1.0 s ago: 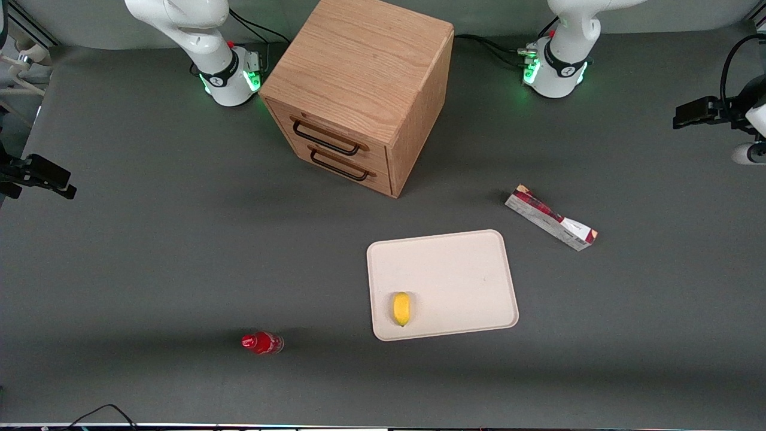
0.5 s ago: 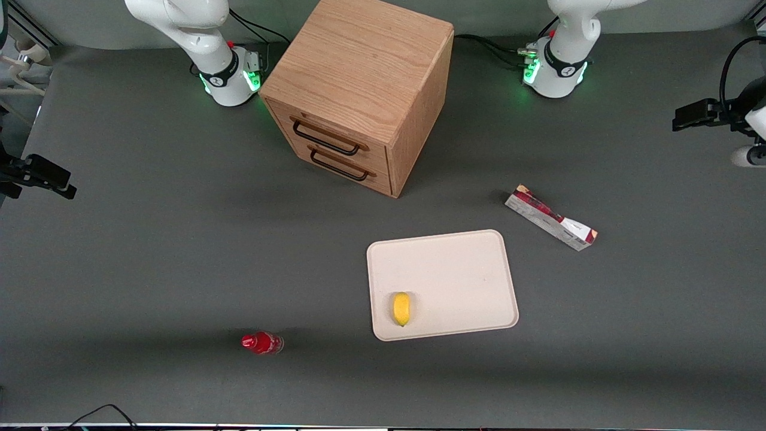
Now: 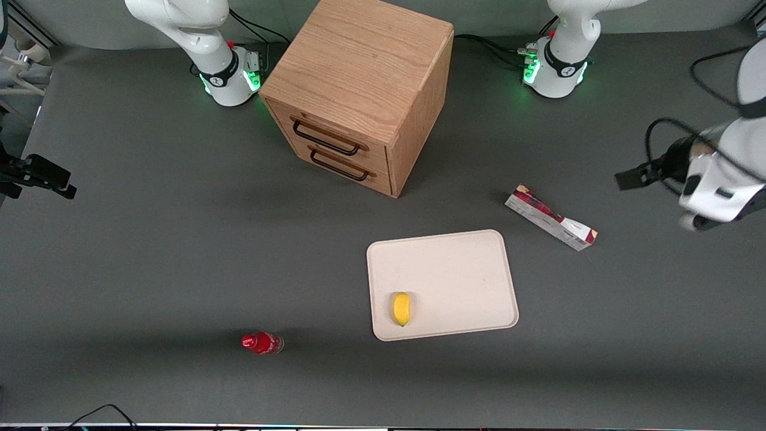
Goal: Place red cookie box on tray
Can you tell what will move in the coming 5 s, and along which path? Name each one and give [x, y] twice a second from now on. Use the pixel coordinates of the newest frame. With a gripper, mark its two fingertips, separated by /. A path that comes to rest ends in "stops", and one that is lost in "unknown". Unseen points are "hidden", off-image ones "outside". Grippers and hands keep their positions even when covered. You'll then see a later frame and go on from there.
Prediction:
red cookie box: [552, 218] [552, 218] [552, 218] [553, 220] [567, 238] [557, 251] [503, 267] [499, 274] stops
gripper: [620, 179]/[663, 161] [573, 229]/[602, 204] [544, 228]/[566, 207] [544, 217]/[550, 211] [562, 234]/[563, 233] [553, 247]/[554, 247] [498, 264]/[499, 264] [493, 274]/[505, 272] [522, 269]/[557, 259] [599, 202]/[646, 195] [646, 135]/[696, 133]

